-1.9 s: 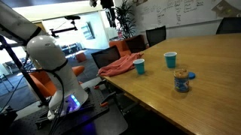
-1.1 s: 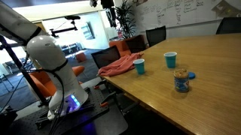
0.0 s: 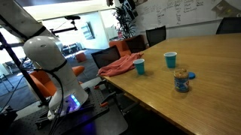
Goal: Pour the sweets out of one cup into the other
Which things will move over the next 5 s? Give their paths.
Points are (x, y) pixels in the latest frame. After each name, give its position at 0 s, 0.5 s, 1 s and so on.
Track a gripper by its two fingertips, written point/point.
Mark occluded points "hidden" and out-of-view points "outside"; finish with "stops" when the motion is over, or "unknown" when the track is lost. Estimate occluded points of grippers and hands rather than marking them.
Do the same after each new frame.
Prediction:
gripper: (137, 16)/(134, 19) (145, 12)/(142, 16) (167, 8)/(160, 12) (175, 17)/(165, 19) (176, 18)/(165, 20) (176, 20)/(165, 22) (176, 35)/(166, 36) (176, 49)/(166, 48) (177, 54)/(168, 52) (180, 56)/(171, 54) (179, 58)/(173, 57)

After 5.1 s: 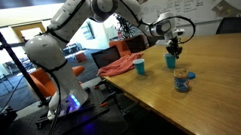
teal plastic cup: (170, 60) (171, 59) (167, 53) (159, 48) (157, 45) (154, 49) (149, 51) (145, 54) stops
gripper: (178, 58)/(174, 58) (175, 57)/(175, 57) (171, 50)/(170, 50) (163, 44)/(162, 44) (162, 39)/(161, 39) (157, 44)/(156, 44) (149, 49)/(149, 50) (146, 49)/(146, 49) stops

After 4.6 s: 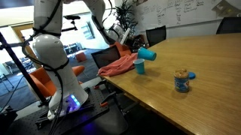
teal plastic cup: (146, 54) (146, 54) (145, 54) (145, 53) (145, 52) (144, 50) (145, 50) (146, 49) (150, 49) (153, 48) (155, 49)
gripper: (146, 49)/(146, 50) (145, 48)/(145, 48) (144, 49)/(144, 50) (144, 49)/(144, 49) (144, 48)/(144, 48) (144, 47)/(143, 47) (144, 47)/(144, 47) (145, 45)/(145, 46) (152, 42)/(152, 43) (154, 43)/(154, 43) (157, 44)/(157, 44)

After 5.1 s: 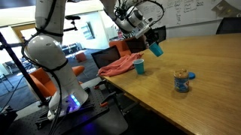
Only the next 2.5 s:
teal plastic cup: (156, 49) (158, 52) (160, 57) (163, 61) (165, 65) (162, 66)
gripper: (158, 44)/(158, 44) (162, 48)/(162, 48) (164, 52)/(163, 52) (166, 58)/(166, 58) (167, 62)/(165, 61) (166, 49)/(159, 48)

